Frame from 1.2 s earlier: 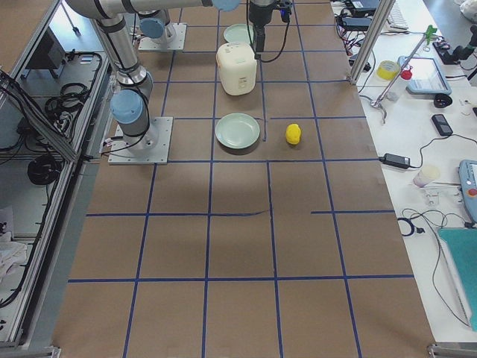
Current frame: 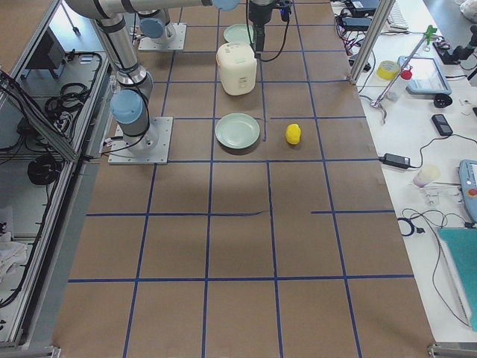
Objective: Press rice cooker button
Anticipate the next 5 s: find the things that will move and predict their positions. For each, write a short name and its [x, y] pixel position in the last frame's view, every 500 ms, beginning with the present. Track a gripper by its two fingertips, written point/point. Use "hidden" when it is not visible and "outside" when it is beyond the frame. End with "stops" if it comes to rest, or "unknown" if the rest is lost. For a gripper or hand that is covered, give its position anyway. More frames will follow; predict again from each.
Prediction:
black gripper: [259, 52]/[259, 50] [259, 52]/[259, 50] [258, 52]/[258, 50] [253, 50]/[253, 48] [248, 47]/[248, 46] [245, 47]/[245, 46] [243, 51]/[243, 49] [241, 56]/[241, 54] [239, 60]/[239, 58] stops

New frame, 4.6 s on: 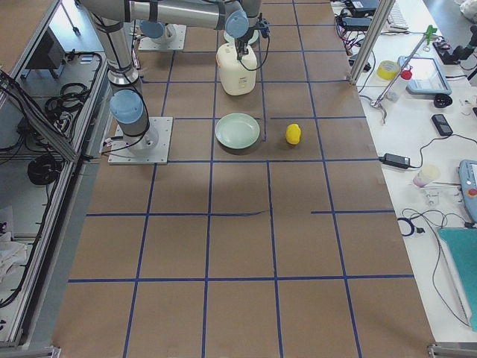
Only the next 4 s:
white rice cooker lid: [236, 55] [236, 55] [236, 55] [236, 49] [234, 41] [233, 33] [232, 28] stops
black gripper: [239, 60]/[239, 59] [240, 60]/[240, 58] [242, 58]/[242, 57] [244, 48]/[244, 47] [252, 51]/[252, 49] [260, 53]/[260, 52] [264, 56]/[264, 54] [264, 59]/[264, 58] [263, 63]/[263, 61]

